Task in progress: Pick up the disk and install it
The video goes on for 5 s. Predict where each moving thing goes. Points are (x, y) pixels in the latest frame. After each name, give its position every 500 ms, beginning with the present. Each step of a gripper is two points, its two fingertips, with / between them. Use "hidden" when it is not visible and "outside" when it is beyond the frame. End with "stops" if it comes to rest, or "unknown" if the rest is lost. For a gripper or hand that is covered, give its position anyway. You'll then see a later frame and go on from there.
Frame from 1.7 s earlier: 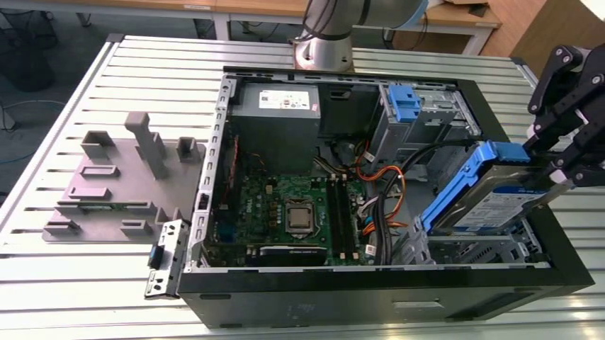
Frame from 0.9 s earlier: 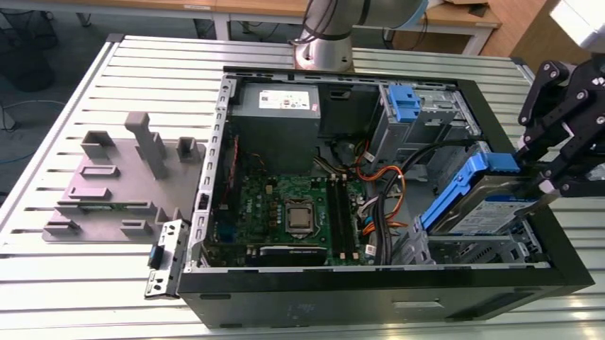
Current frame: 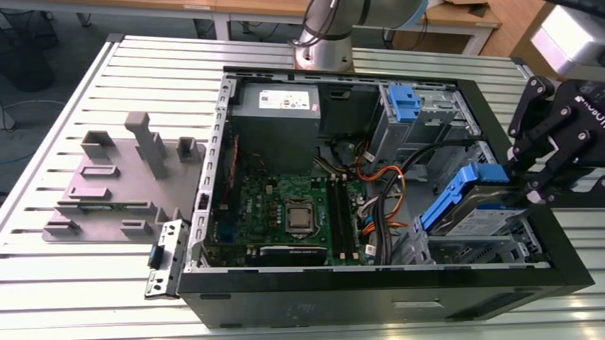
hard disk in blue caddy: (475, 206) (470, 209) (467, 212) (464, 215) (461, 217) (456, 223) (450, 231) (443, 238) stops
gripper: (505, 180)/(515, 201) (501, 185)/(510, 206) (496, 190)/(505, 210) (492, 195)/(500, 215) (490, 198)/(499, 218) (490, 198)/(499, 218) (489, 195)/(500, 221) (489, 195)/(500, 221) (485, 197)/(496, 223) (479, 198)/(490, 222) (475, 199)/(486, 224)

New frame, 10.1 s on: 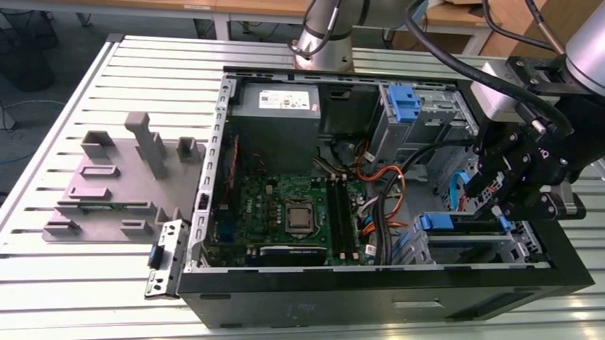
gripper: (475, 192)/(486, 215) (475, 192)/(486, 216) (475, 192)/(485, 216) (476, 191)/(486, 215) (477, 189)/(487, 213) (476, 186)/(486, 210) stops

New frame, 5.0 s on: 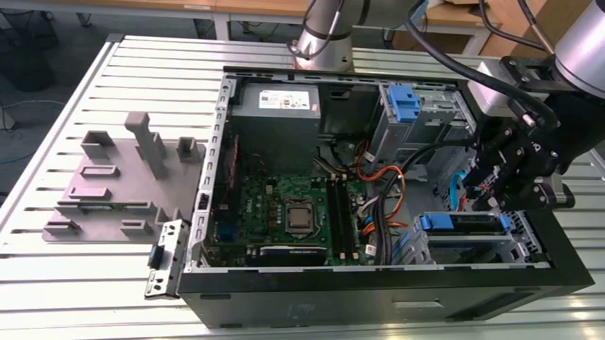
gripper: (473, 185)/(483, 208) (472, 187)/(482, 209) (472, 187)/(482, 209) (473, 188)/(481, 208) (476, 196)/(478, 201) stops

